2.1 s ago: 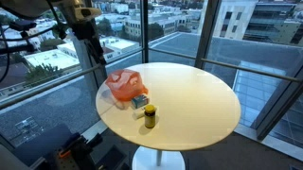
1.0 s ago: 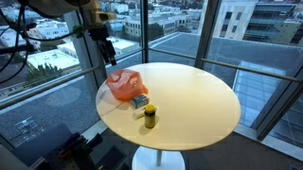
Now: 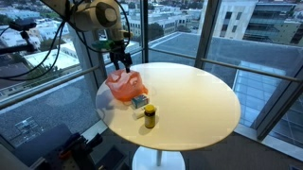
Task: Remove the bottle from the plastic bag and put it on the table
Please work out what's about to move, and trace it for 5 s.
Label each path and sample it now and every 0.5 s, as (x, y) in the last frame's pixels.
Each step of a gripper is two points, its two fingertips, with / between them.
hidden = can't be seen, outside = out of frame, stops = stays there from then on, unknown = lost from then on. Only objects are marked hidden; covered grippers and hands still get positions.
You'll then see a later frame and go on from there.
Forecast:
gripper: (128, 73)/(119, 70) (129, 74)/(119, 72) (130, 77)/(120, 74) (136, 81)/(126, 78) (139, 86)/(130, 82) (135, 83)/(125, 80) (128, 76)/(118, 74) (127, 71)/(116, 69) (132, 74)/(119, 73) (135, 78)/(122, 76) (135, 79)/(123, 77)

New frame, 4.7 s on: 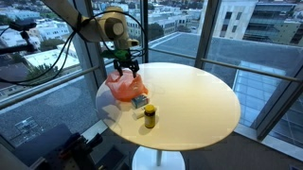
gripper: (135, 78)/(122, 76) (135, 79)/(123, 78) (137, 82)/(125, 81) (139, 85)/(126, 84) (141, 85)/(129, 84) (142, 86)/(130, 85) (140, 87)/(132, 86) (140, 86)/(133, 85) (140, 82)/(132, 81) (139, 79)/(130, 78) (141, 79)/(128, 78)

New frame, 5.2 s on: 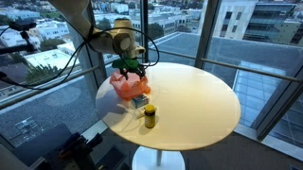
white bottle with orange label: hidden hidden hidden hidden (135, 79) (133, 77) (130, 75) (130, 73) (141, 72) (152, 78) (161, 89)
gripper: (141, 81)/(128, 80) (142, 85)/(129, 84) (142, 87)/(131, 86) (141, 88)/(133, 87) (141, 83)/(133, 83) (139, 80)/(131, 79) (135, 77)/(127, 76) (135, 73)/(126, 71) (145, 71)/(136, 69) (158, 77)/(149, 74) (167, 91)/(158, 86)

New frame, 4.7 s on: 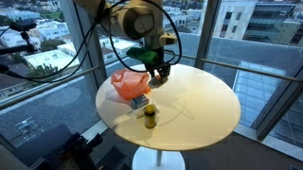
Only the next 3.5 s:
white bottle with orange label: (158, 82) (164, 95) (167, 104) (166, 111) (165, 114) stops
gripper: (162, 83)/(154, 79) (170, 97)/(162, 92) (171, 106)/(163, 101) (170, 113)/(162, 107) (169, 116)/(160, 108) (168, 108)/(156, 100) (160, 97)/(147, 90) (151, 88)/(137, 81)

